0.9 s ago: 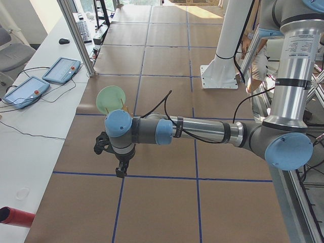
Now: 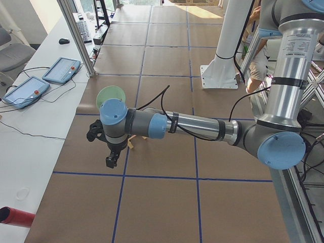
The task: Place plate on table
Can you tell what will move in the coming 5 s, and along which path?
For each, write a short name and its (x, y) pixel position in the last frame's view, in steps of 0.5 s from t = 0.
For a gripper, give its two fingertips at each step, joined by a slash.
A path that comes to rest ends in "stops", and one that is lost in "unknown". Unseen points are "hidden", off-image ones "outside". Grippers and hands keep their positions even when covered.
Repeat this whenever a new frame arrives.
light green plate: (111, 100) (111, 100) (111, 100) (111, 100) (111, 100) (109, 97) (108, 95) (109, 90) (119, 79) (132, 75) (149, 83)
black robot gripper: (108, 166)/(112, 168) (96, 139)/(99, 140) (99, 118)/(102, 119) (109, 100)/(112, 101) (111, 100)/(113, 100) (109, 95)/(112, 95) (107, 90)/(110, 90) (108, 83)/(110, 83) (114, 69)/(117, 68) (125, 64)/(128, 62) (143, 75)/(145, 73)

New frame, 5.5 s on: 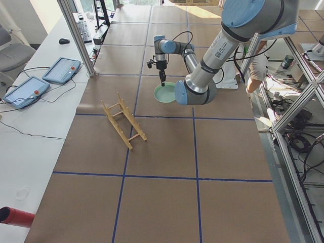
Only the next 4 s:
black robot gripper: (163, 86)/(164, 85) (160, 87)/(162, 86) (153, 98)/(155, 97) (136, 125)/(140, 126) (120, 153)/(124, 154) (123, 172)/(127, 173) (127, 179)/(132, 180) stops

